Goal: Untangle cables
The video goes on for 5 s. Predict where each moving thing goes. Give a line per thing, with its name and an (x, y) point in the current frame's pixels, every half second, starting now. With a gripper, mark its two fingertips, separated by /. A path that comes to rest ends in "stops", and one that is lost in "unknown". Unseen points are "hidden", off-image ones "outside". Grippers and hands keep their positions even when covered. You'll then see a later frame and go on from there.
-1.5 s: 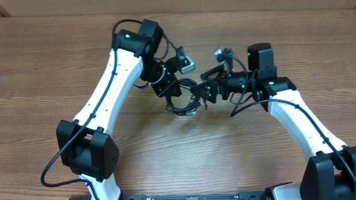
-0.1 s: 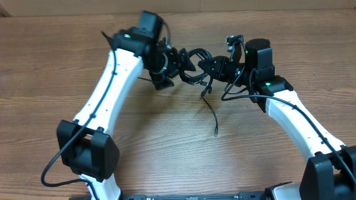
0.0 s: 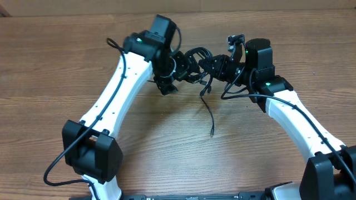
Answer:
tangled black cable bundle: (197, 71) (185, 70) (173, 68) (172, 71) (172, 71) (172, 71) (173, 74) (173, 74) (173, 71) (173, 68) (176, 68)
robot's left gripper: (178, 88)/(199, 71) (189, 83)/(190, 83) (166, 72)/(166, 71) (166, 76)/(167, 75) (168, 76)/(168, 75) (169, 76)/(170, 75) (166, 76)/(166, 75) (167, 65)/(168, 65) (162, 61)/(162, 61) (164, 66)/(165, 65) (164, 66)/(165, 66)
robot's right gripper: (202, 63)/(202, 64) (198, 68)/(199, 68) (192, 86)/(209, 85) (175, 93)/(187, 83) (178, 91)/(184, 86) (178, 88)/(182, 85) (183, 95)/(183, 95) (184, 82)/(184, 82) (183, 92)/(195, 93) (178, 92)/(186, 82) (175, 94)/(177, 92)

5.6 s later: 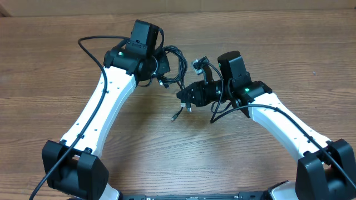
tangled black cable bundle: (175, 69) (172, 68) (172, 68) (175, 69) (184, 70) (193, 64) (197, 61) (202, 59) stops
robot's left gripper: (159, 66)/(160, 66) (158, 65)/(159, 64) (165, 66)/(165, 66) (166, 66)/(167, 66) (175, 66)/(176, 66) (183, 60)/(184, 60) (184, 57)/(185, 57) (196, 59)/(196, 59) (198, 66)/(198, 66) (202, 72)/(203, 73) (203, 75)/(204, 75)
robot's right gripper: (179, 96)/(179, 96) (179, 94)/(190, 90) (176, 97)/(189, 82) (181, 93)/(181, 93) (183, 94)/(183, 94) (196, 82)/(196, 82) (199, 71)/(199, 71) (204, 63)/(204, 63) (201, 56)/(201, 56) (202, 60)/(202, 60) (194, 55)/(195, 55)

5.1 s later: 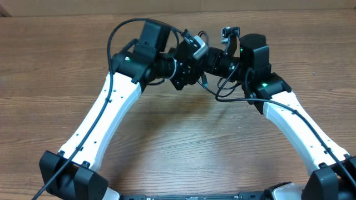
tangled black cable bundle: (202, 62) (195, 71) (196, 75) (198, 77) (199, 79) (204, 80) (204, 79) (187, 81) (177, 81) (178, 82) (180, 86)
robot's left gripper: (202, 73)/(202, 73) (190, 71)/(190, 72) (189, 72)/(190, 72) (195, 77)/(195, 77) (200, 81)/(200, 81) (201, 81)/(201, 82) (203, 84)/(203, 84) (174, 86)/(174, 86) (172, 87)/(172, 87) (174, 86)/(174, 86) (171, 86)/(173, 87)
robot's right gripper: (193, 54)/(196, 55) (217, 43)/(220, 52) (219, 55)/(224, 45) (213, 52)/(219, 41) (202, 55)/(208, 45) (227, 51)/(241, 53) (271, 46)/(289, 56) (257, 53)/(276, 65) (213, 59)/(225, 78) (188, 59)/(195, 82) (183, 76)/(183, 76)

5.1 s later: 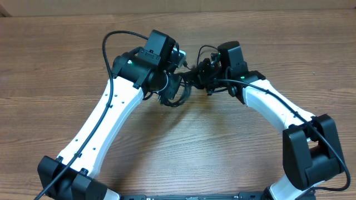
tangled black cable bundle: (180, 87) (208, 90) (209, 89) (208, 89) (206, 89) (204, 89) (197, 86) (189, 82) (194, 85) (193, 84) (189, 80)
robot's left gripper: (167, 84)/(173, 87) (174, 81)/(191, 89) (187, 87)/(199, 95) (200, 85)/(206, 89) (203, 87)/(210, 92) (207, 92)/(207, 92) (181, 79)/(181, 79) (183, 78)/(183, 78) (191, 78)/(191, 78) (189, 69)/(190, 69) (181, 71)/(181, 71)
robot's right gripper: (186, 77)/(186, 77) (196, 75)/(196, 75) (198, 73)/(198, 73) (198, 73)/(198, 73) (198, 73)/(198, 73) (198, 74)/(198, 74) (209, 78)/(209, 78) (193, 81)/(193, 81) (195, 79)/(195, 79) (189, 78)/(193, 80) (217, 59)/(234, 71)

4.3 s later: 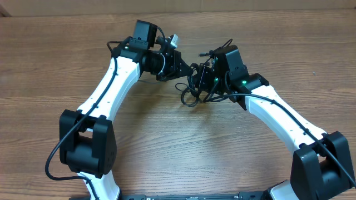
tangled black cable bundle: (195, 85) (191, 82) (187, 79) (183, 79) (181, 80) (179, 81) (180, 82) (185, 82) (190, 81) (196, 79) (200, 83)
robot's left gripper: (191, 71)/(191, 71) (186, 67)/(186, 66) (173, 80)/(173, 80) (173, 83)/(173, 83) (174, 85)/(174, 85) (174, 85)/(174, 85) (167, 81)/(167, 81) (141, 72)/(141, 71) (178, 85)/(188, 70) (186, 86)/(191, 77) (198, 85)/(198, 85)
robot's right gripper: (192, 80)/(193, 81) (198, 66)/(216, 76) (200, 77)/(220, 81) (174, 96)/(195, 86) (174, 100)/(190, 92) (172, 103)/(186, 95) (194, 102)/(194, 102) (219, 79)/(219, 79) (209, 69)/(209, 69) (199, 71)/(200, 71) (198, 73)/(198, 73)

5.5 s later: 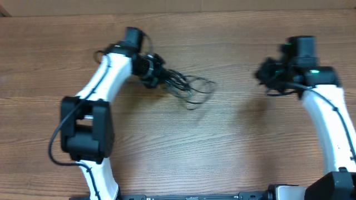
tangled black cable bundle: (186, 86) (179, 83) (180, 86) (181, 88) (180, 88) (179, 87) (178, 85) (177, 84) (172, 82) (175, 77) (174, 89)
robot's left gripper: (172, 77)/(172, 76) (170, 65)/(170, 65) (178, 67)/(178, 67) (171, 76)/(173, 75) (163, 83)/(163, 82) (155, 66)/(156, 66) (171, 66)/(171, 66) (173, 66)/(174, 66) (167, 64)/(169, 64) (166, 66)/(167, 66) (172, 77)/(172, 77)
robot's right gripper: (258, 75)/(258, 75) (221, 74)/(242, 77) (186, 92)/(200, 85) (196, 87)/(196, 87) (217, 75)/(217, 75) (248, 69)/(262, 79) (212, 77)/(230, 72) (186, 100)/(198, 91) (212, 86)/(212, 86) (242, 78)/(244, 78) (223, 77)/(242, 84)

